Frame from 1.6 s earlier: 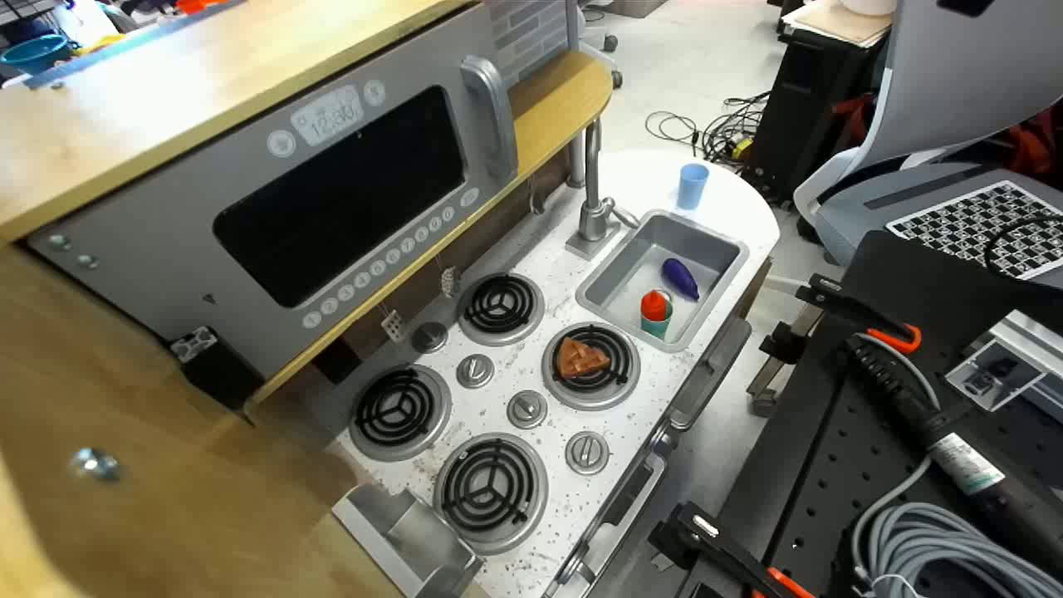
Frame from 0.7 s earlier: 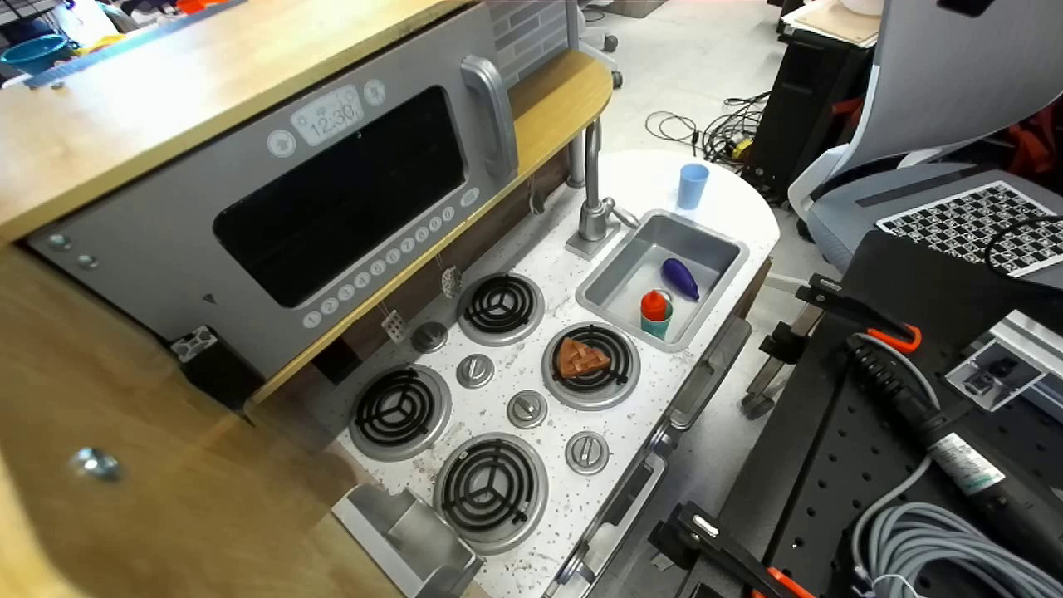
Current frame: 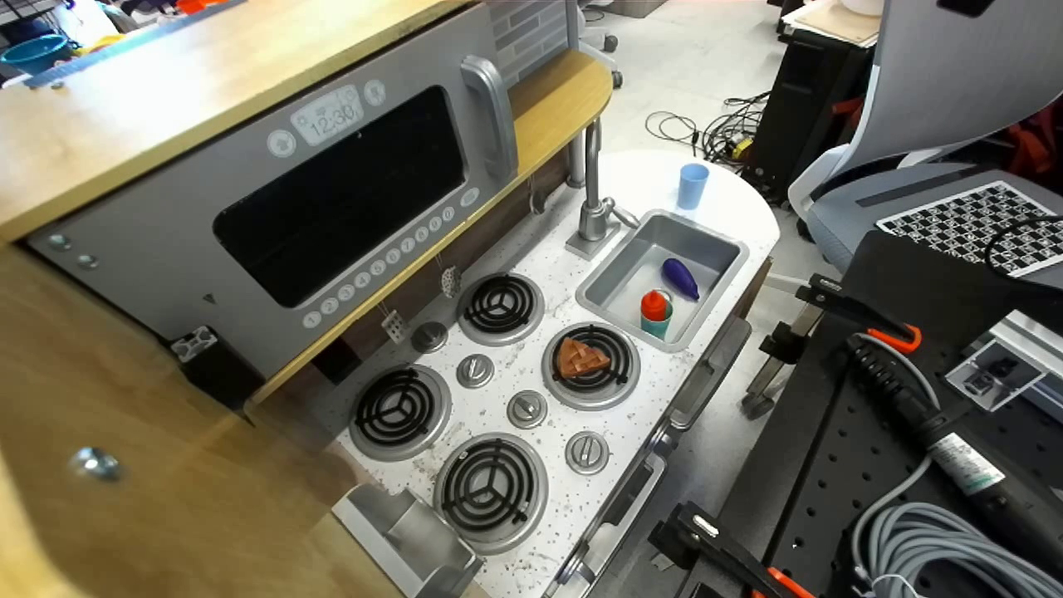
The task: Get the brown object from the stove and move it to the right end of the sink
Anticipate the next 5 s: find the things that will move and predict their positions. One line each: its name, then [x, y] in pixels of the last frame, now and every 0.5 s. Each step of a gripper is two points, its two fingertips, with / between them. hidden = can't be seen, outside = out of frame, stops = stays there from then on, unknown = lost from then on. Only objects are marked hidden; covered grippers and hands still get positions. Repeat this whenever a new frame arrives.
gripper: outside/[960, 1] [933, 54]/[898, 125] [817, 218]/[791, 273] [707, 276]/[689, 326] [646, 324]/[637, 371] [606, 323]/[603, 370] [592, 325]/[592, 373] [590, 325]/[595, 375] [581, 337]/[589, 391] [577, 340]/[586, 398] [587, 333]/[594, 391]

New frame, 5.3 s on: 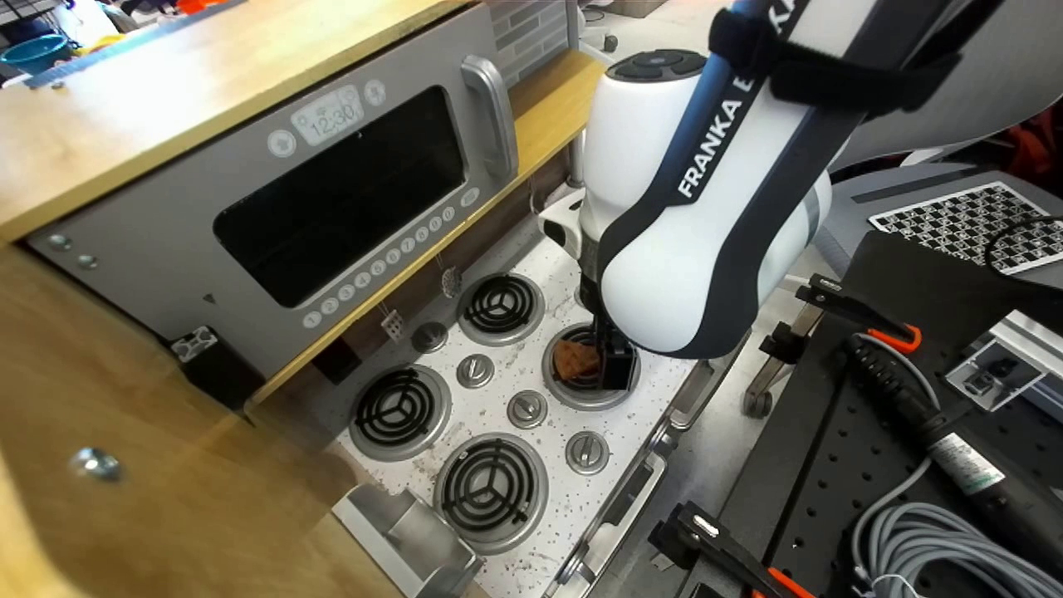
brown toy food slice: [581, 359] [581, 359] [578, 357] [579, 342] [615, 289] [650, 236] [701, 205] [742, 191] [752, 204] [734, 206] [729, 209]
gripper: [600, 328]/[606, 385] [598, 337]/[602, 391] [594, 346]/[594, 369] [596, 339]/[595, 356] [617, 289]/[615, 305] [670, 240]/[665, 254] [722, 214]/[713, 225] [769, 204]/[756, 211] [773, 218]/[760, 224] [750, 221]/[733, 228] [739, 205]/[700, 220]

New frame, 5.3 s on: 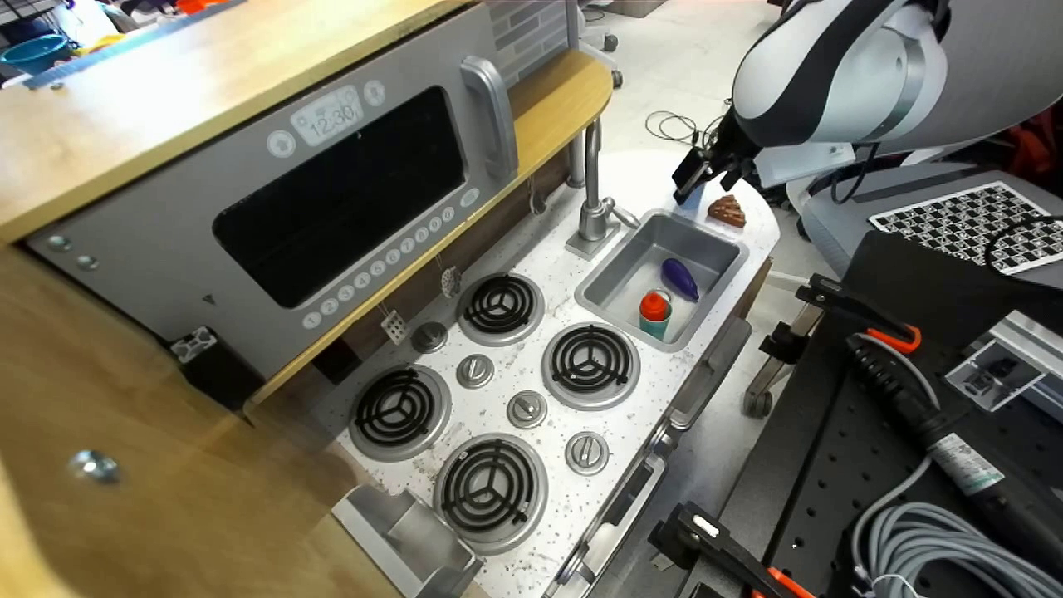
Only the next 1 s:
gripper: [723, 189]/[680, 201] [714, 178]/[669, 187] [701, 157]/[657, 164]

